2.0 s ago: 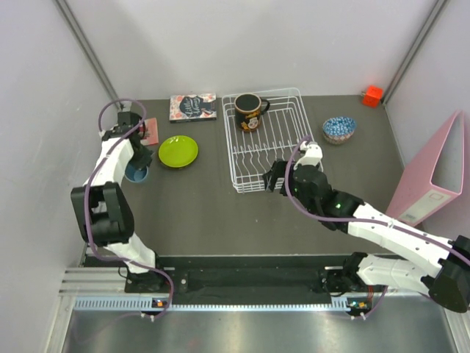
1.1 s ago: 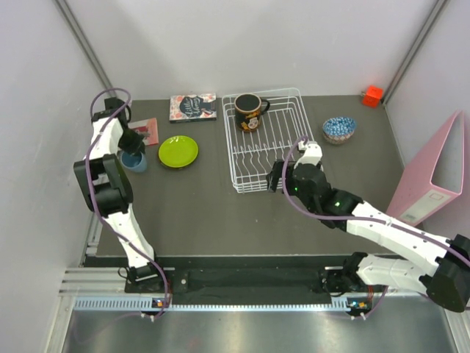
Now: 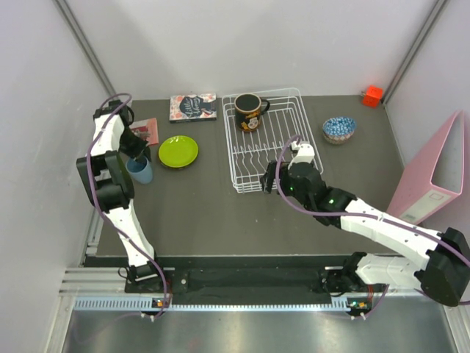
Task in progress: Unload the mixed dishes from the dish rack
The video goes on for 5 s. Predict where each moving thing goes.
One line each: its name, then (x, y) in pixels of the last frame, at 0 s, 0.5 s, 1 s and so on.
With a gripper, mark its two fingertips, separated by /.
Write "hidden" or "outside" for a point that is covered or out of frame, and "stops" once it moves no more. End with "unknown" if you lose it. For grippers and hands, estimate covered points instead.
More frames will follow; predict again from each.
black patterned mug: (250, 113) (250, 113) (250, 113) (250, 113) (250, 113) (250, 113) (249, 113) (248, 113) (246, 114) (244, 120) (248, 128)
robot's left gripper: (147, 166)/(149, 162) (144, 162)/(148, 156) (138, 146)/(142, 140) (198, 136)/(207, 132) (216, 149)/(226, 146) (229, 158)/(237, 156) (234, 160)/(241, 158) (239, 161)/(245, 159) stops
robot's right gripper: (262, 178)/(286, 177) (260, 179)/(284, 177) (260, 179)/(284, 177) (268, 128)/(295, 130) (264, 102)/(286, 107) (266, 94)/(282, 102) (257, 98)/(266, 109) (254, 99)/(259, 107) (251, 99)/(253, 103) (251, 107)/(252, 111) (255, 118)/(257, 122)

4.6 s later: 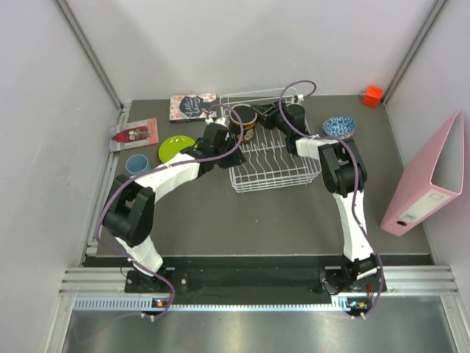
black patterned mug: (245, 123) (248, 129) (252, 132) (256, 130) (259, 129) (256, 125) (251, 119) stops
robot's right gripper: (251, 109)/(252, 113) (256, 118)/(258, 122) (260, 117)/(263, 121) (263, 111)/(263, 111) (263, 115)/(263, 115) (263, 115)/(264, 117) (262, 110)/(263, 116) (263, 116)/(266, 123) (267, 104)/(276, 109) (259, 109)/(268, 112) (254, 112)/(261, 114)

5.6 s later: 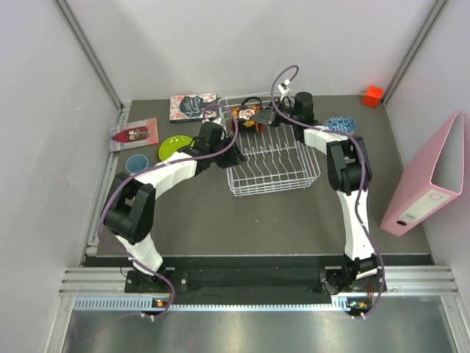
black patterned mug: (248, 117) (268, 117) (274, 125) (273, 130) (274, 131) (254, 140) (226, 175) (204, 206) (189, 207) (183, 207) (189, 202)
robot's left gripper: (240, 162)/(245, 160) (240, 162)/(245, 160) (239, 163)/(244, 161) (239, 164)/(244, 162) (236, 161)/(241, 158) (209, 141)/(217, 137) (160, 144)/(167, 138) (135, 160)/(141, 153) (134, 172)/(140, 164) (131, 172)/(138, 164) (136, 170)/(142, 162)
robot's right gripper: (251, 120)/(251, 120) (262, 118)/(262, 118) (269, 118)/(269, 118) (263, 126)/(263, 126) (265, 127)/(265, 127) (250, 124)/(250, 124) (215, 189)/(216, 188) (201, 218)/(201, 217) (180, 213)/(180, 212) (177, 216)/(177, 216) (184, 206)/(184, 206)

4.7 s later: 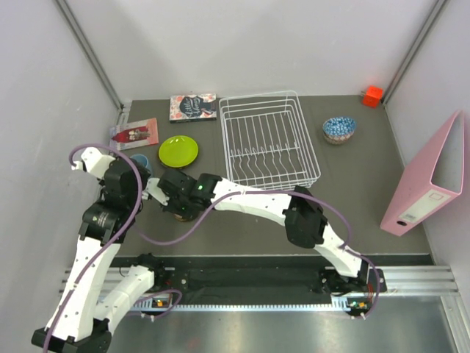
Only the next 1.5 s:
black patterned mug: (186, 206) (192, 198) stops
robot's left gripper: (133, 171)/(139, 163) (138, 167)/(145, 159) (142, 166)/(149, 158) (142, 163)/(149, 155)
robot's right gripper: (181, 212)/(181, 211) (186, 203)/(186, 203) (190, 203)/(193, 193) (195, 198)/(204, 178)

